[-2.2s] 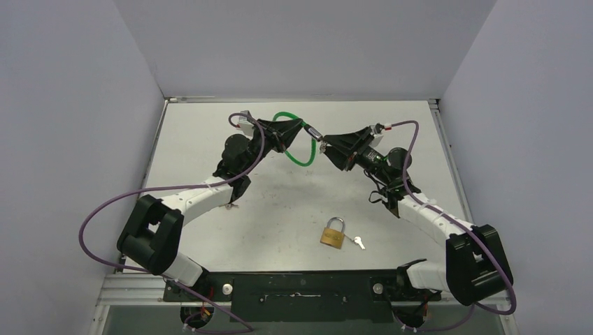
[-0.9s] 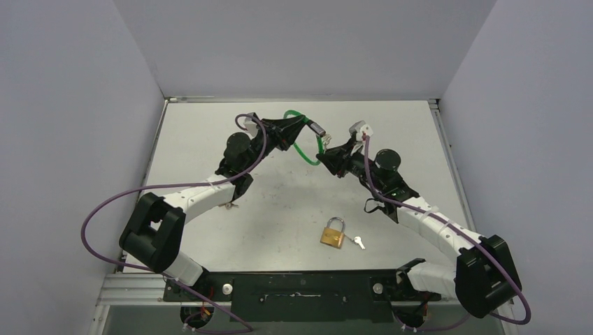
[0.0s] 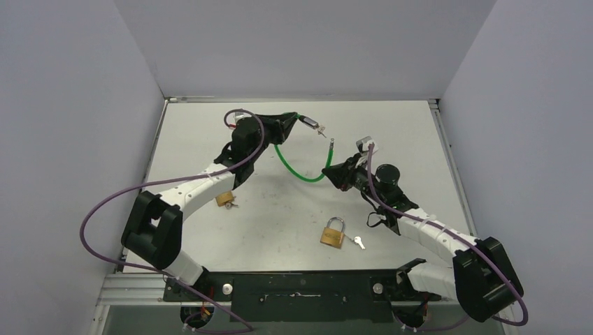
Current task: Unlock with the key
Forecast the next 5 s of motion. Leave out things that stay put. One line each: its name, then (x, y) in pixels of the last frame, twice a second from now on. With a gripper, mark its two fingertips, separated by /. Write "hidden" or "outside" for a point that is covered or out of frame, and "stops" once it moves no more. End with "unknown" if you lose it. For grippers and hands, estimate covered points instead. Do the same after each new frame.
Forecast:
green cable lock: (303, 147) (295, 163) (296, 162) (300, 156) stops
silver keys on a ring: (356, 242) (356, 242) (356, 242) (356, 242) (356, 242) (355, 241) (352, 237) (346, 211) (338, 177) (325, 154) (321, 153)
robot's left gripper: (295, 116)/(295, 114) (302, 140)/(303, 138) (302, 150)/(312, 142) (291, 134)/(310, 129) (266, 157)/(290, 157) (264, 170)/(288, 170) (266, 173)/(290, 174) (272, 171)/(294, 171) (295, 147)/(310, 146) (320, 141)/(323, 148) (322, 144)/(322, 146)
robot's right gripper: (323, 169)/(326, 168) (315, 173)/(317, 174) (318, 175)/(326, 180) (344, 162)/(362, 167) (344, 219)/(362, 220) (346, 242)/(358, 241) (348, 233)/(351, 233) (347, 218)/(349, 218) (337, 168)/(339, 168) (323, 148)/(325, 147) (318, 156)/(319, 155)

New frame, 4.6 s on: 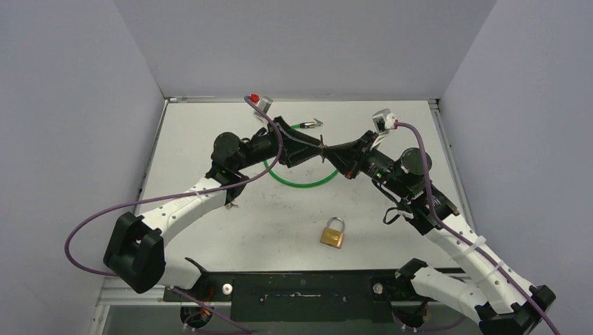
large brass padlock: (333, 233) (333, 233) (333, 233) (333, 233) (333, 233) (333, 233) (333, 233) (333, 233) (333, 233) (319, 222) (296, 208)
silver keys on a ring: (322, 149) (321, 153) (319, 158) (318, 161) (317, 156) (326, 156) (345, 162) (368, 176) (392, 191) stops
robot's left gripper: (320, 141)/(322, 148) (323, 145)/(323, 146) (323, 145)/(323, 146) (322, 143)/(322, 144) (322, 141)/(322, 142) (293, 116)/(298, 121) (301, 158)/(327, 162) (313, 211)/(338, 223) (322, 223)/(344, 239) (315, 224)/(332, 233) (275, 206)/(298, 208)
robot's right gripper: (322, 149)/(324, 147) (318, 156)/(320, 155) (321, 153)/(328, 146) (319, 151)/(323, 147) (317, 149)/(318, 148) (327, 151)/(328, 150) (354, 151)/(356, 151) (395, 173)/(398, 175) (399, 182)/(401, 184) stops

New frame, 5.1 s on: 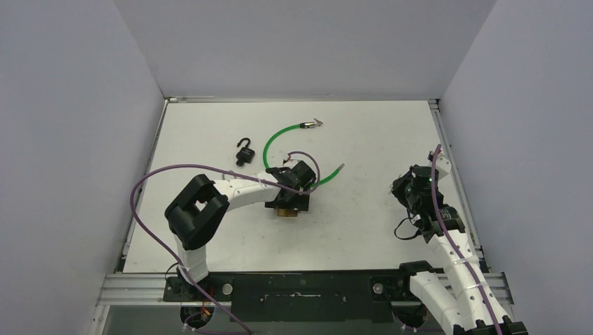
large brass padlock: (288, 205) (288, 203) (285, 169) (293, 168) (297, 171) (298, 171) (298, 170) (298, 168) (301, 168) (300, 167) (300, 164)
silver keys on a ring: (392, 189) (384, 183) (333, 195) (317, 193) (312, 191) (311, 191) (310, 188) (310, 185) (313, 182) (312, 180) (311, 177)
robot's left gripper: (274, 206)/(299, 208) (279, 206)/(297, 206) (284, 177)/(298, 166) (295, 176)/(305, 161) (299, 178)/(309, 164) (299, 178)/(310, 164) (298, 176)/(308, 163) (299, 174)/(309, 161) (302, 175)/(312, 162) (303, 174)/(312, 160) (305, 167)/(311, 152)
robot's right gripper: (396, 182)/(398, 183) (391, 179)/(393, 181) (333, 191)/(335, 190) (312, 190)/(314, 189) (310, 187)/(312, 187) (309, 187)/(311, 187) (308, 185)/(311, 184) (309, 181)/(312, 181) (312, 178)/(314, 178) (311, 175)/(313, 175) (311, 168)/(312, 169)

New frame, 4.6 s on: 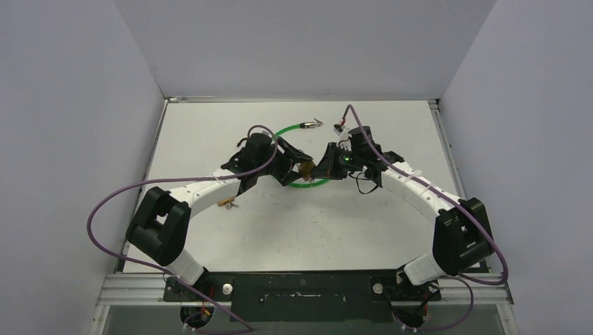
large brass padlock: (300, 167) (299, 162) (299, 158) (298, 158) (297, 157) (292, 154) (287, 152) (285, 152) (287, 149) (292, 142) (303, 153)
silver keys on a ring: (311, 180) (310, 175) (309, 171) (308, 174) (307, 173) (303, 169) (299, 166) (298, 164) (300, 160) (301, 159) (302, 178)
robot's left gripper: (303, 174)/(311, 159) (306, 165)/(311, 150) (303, 163)/(310, 149) (298, 165)/(306, 151) (298, 165)/(306, 151) (293, 162)/(300, 147) (290, 160)/(295, 144) (287, 162)/(293, 145) (288, 156)/(293, 140) (291, 149)/(298, 139) (300, 152)/(308, 160)
robot's right gripper: (311, 174)/(313, 175) (311, 166)/(312, 167) (310, 161)/(321, 163) (309, 170)/(315, 169) (309, 169)/(311, 169) (302, 165)/(303, 165) (298, 160)/(300, 160) (297, 160)/(299, 159) (299, 156)/(300, 156) (303, 142)/(311, 147) (310, 135)/(322, 131)

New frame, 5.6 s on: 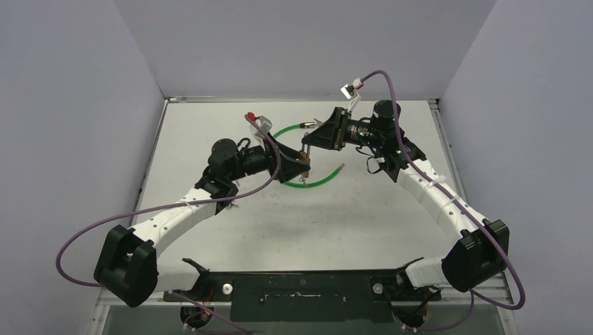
large brass padlock: (305, 157) (304, 163) (307, 172) (311, 178) (317, 190) (321, 205) (322, 216) (320, 214) (318, 213) stops
silver keys on a ring: (303, 181) (302, 187) (308, 196) (311, 202) (320, 212) (326, 226) (328, 234) (325, 231) stops
robot's left gripper: (303, 154)/(310, 165) (302, 156)/(312, 170) (301, 154)/(307, 162) (303, 161)/(304, 162) (315, 182)/(316, 182) (319, 198)/(320, 198) (311, 201)/(313, 201) (308, 200)/(312, 199) (305, 207)/(311, 205) (305, 208)/(311, 206) (301, 206)/(303, 206)
robot's right gripper: (302, 140)/(305, 139) (301, 148)/(302, 148) (304, 157)/(304, 157) (309, 159)/(310, 160) (321, 176)/(323, 176) (326, 194)/(329, 194) (319, 198)/(321, 199) (314, 197)/(317, 198) (307, 197)/(309, 198) (304, 194)/(307, 194) (300, 196)/(310, 197)

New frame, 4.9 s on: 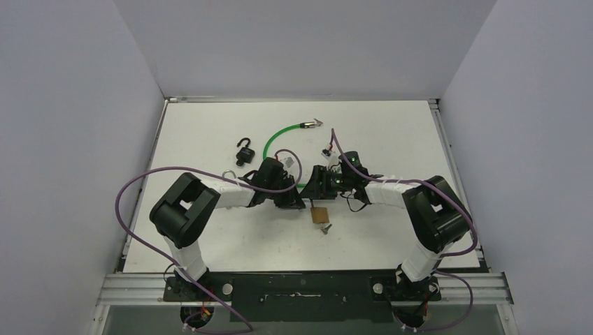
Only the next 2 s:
robot's left gripper: (302, 206)/(304, 206) (292, 202)/(299, 201) (273, 193)/(298, 192) (230, 160)/(260, 157) (163, 172)/(197, 161)
robot's right gripper: (300, 196)/(310, 196) (309, 185)/(324, 186) (341, 170)/(361, 173) (396, 147)/(427, 163) (421, 150)/(450, 173)

